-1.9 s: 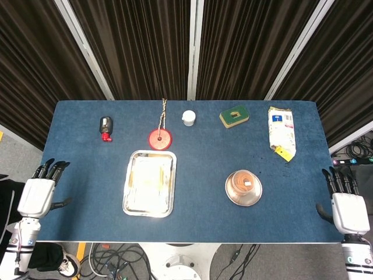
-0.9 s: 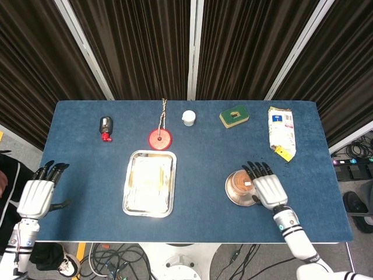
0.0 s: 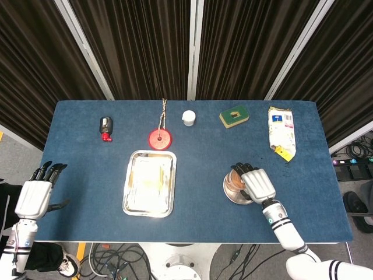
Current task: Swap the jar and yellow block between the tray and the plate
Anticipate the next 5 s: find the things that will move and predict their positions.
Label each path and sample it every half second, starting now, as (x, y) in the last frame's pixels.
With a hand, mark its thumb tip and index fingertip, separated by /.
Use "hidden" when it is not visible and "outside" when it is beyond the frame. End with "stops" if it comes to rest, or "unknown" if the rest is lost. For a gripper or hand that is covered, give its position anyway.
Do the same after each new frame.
clear jar with brown contents: (237, 180) (217, 171) (199, 163) (189, 164) stops
yellow block: (151, 176) (151, 176) (151, 176) (151, 176) (151, 176) (151, 176) (151, 176) (151, 176) (154, 177) (174, 185) (200, 197)
left robot hand: (69, 201)/(67, 165) (66, 201)/(64, 165) (64, 202)/(62, 165) (63, 203)/(62, 165) (71, 200)/(71, 163) (104, 194)/(110, 157) (133, 189)/(140, 153) (146, 188)/(155, 153) (154, 188)/(162, 154) (173, 197)/(184, 164) (198, 208)/(213, 176)
right robot hand: (241, 191)/(232, 167) (223, 183)/(209, 159) (205, 174)/(189, 151) (195, 175)/(179, 150) (210, 175)/(193, 140) (261, 169)/(258, 128) (297, 179)/(306, 138) (306, 177)/(318, 136) (311, 175)/(327, 135) (318, 173)/(338, 136) (326, 173)/(348, 135)

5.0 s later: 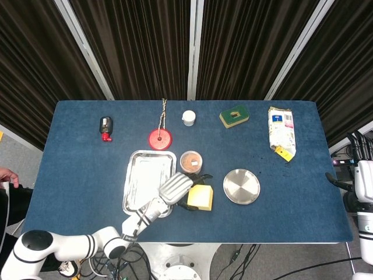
clear jar with brown contents: (191, 163) (191, 163) (191, 163) (191, 163) (191, 163) (191, 163) (191, 164) (152, 155) (149, 169) (150, 172) (150, 172)
left robot hand: (198, 208)/(213, 176) (198, 211)/(214, 179) (187, 202)/(205, 170) (177, 182)/(192, 149) (185, 176)/(200, 144) (192, 179)/(206, 151) (192, 177)/(203, 154) (155, 167)/(163, 143) (152, 181)/(157, 157) (149, 182)/(155, 147) (100, 188)/(102, 148)
right robot hand: (326, 173)/(348, 135) (326, 173)/(349, 135) (326, 173)/(348, 136) (326, 173)/(347, 135) (326, 173)/(348, 135) (329, 174)/(351, 135) (329, 174)/(351, 136) (304, 180)/(315, 140) (284, 188)/(287, 150) (277, 192)/(278, 155) (249, 212)/(239, 174)

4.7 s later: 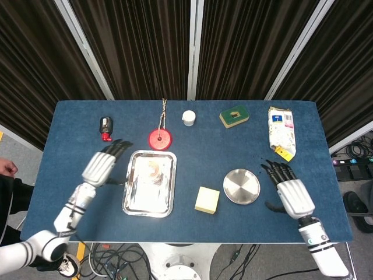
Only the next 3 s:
yellow block: (207, 200) (207, 200) (207, 200) (216, 195) (243, 183) stops
left robot hand: (125, 183)/(133, 143) (78, 193)/(76, 152) (63, 196)/(57, 157) (62, 197)/(55, 158) (64, 197)/(58, 157) (64, 197)/(57, 157) (63, 197)/(55, 158)
right robot hand: (265, 203)/(261, 164) (234, 220)/(220, 183) (214, 216)/(199, 182) (217, 208)/(206, 174) (242, 195)/(236, 160) (246, 197)/(240, 162) (252, 201)/(245, 162)

